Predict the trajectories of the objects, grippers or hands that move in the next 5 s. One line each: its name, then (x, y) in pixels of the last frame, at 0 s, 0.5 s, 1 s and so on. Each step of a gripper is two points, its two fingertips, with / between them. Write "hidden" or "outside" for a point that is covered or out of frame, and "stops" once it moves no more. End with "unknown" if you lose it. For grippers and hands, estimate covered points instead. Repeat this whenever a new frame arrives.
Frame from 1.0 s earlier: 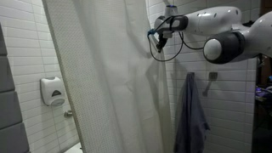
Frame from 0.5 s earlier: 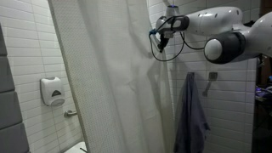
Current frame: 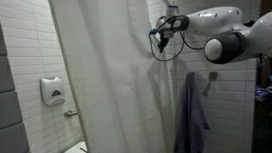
white shower curtain: (116, 74) (116, 74) (113, 74) (107, 74) stops
gripper: (161, 52)/(161, 52) (161, 52)/(161, 52) (162, 52)/(163, 51) (160, 52)/(165, 49) (161, 50)/(167, 46) (159, 50)/(166, 46) (157, 50)/(164, 48) (157, 47)/(164, 46) (157, 48)/(164, 47) (159, 50)/(166, 49) (159, 53)/(166, 53)

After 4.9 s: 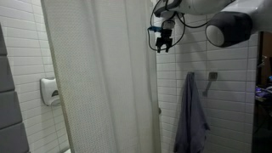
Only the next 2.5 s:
gripper: (160, 53)/(167, 52) (156, 55)/(164, 55) (157, 58)/(166, 57) (159, 61)/(170, 61) (164, 66)/(177, 67) (178, 77)/(192, 76)

